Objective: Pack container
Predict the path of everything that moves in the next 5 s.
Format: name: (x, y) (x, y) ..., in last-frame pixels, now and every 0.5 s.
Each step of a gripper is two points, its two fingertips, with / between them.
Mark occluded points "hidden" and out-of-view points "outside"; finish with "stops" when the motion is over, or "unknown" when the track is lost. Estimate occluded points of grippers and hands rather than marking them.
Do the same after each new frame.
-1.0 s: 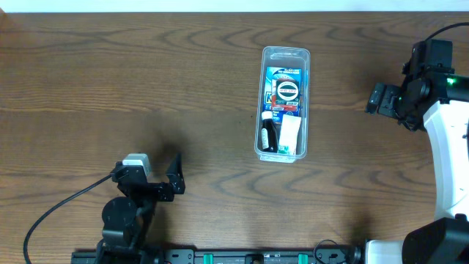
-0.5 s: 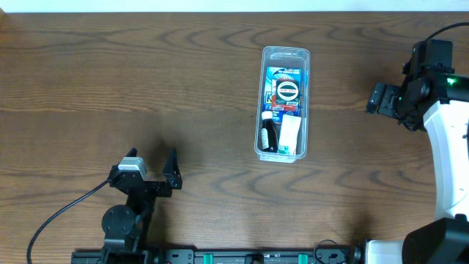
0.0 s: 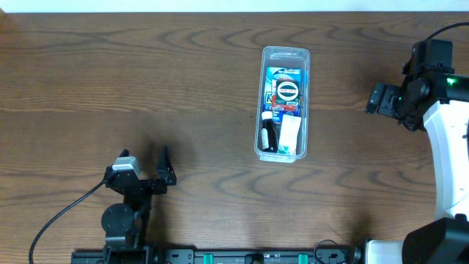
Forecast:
robot's right gripper: (374, 104)/(413, 117) (374, 104)/(413, 117) (374, 104)/(413, 117) (374, 104)/(413, 117) (379, 95)/(423, 108) (385, 111)/(431, 123) (361, 130)/(402, 133) (352, 140)/(391, 141) (346, 146)/(385, 147) stops

